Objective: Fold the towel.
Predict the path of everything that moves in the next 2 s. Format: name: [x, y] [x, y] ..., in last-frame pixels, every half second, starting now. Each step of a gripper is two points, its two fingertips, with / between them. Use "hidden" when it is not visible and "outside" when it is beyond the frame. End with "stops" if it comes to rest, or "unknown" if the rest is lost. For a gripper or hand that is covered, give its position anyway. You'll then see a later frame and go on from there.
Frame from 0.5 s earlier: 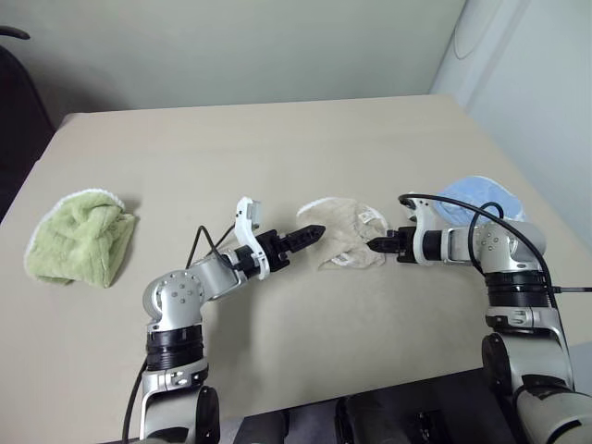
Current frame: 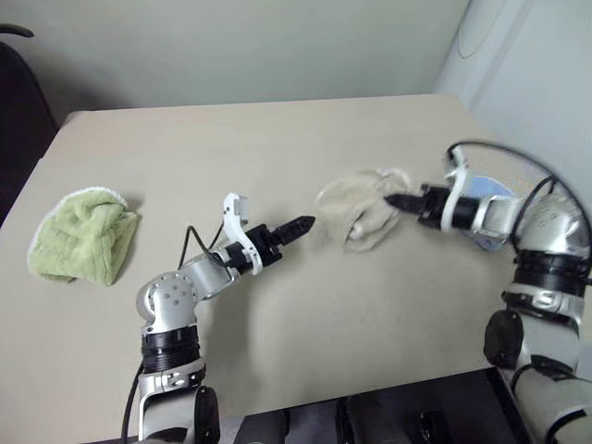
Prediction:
beige towel: [363, 206] [473, 132] [480, 153] [488, 174] [488, 184]
left gripper: [314, 218]/[311, 218] [314, 209]/[311, 209] [298, 207]/[289, 210] [282, 205]/[268, 211] [244, 197]/[217, 203]
right gripper: [384, 198]/[388, 197] [490, 123]/[493, 123] [510, 139]/[514, 137] [530, 154]/[534, 150] [524, 142]/[528, 139]

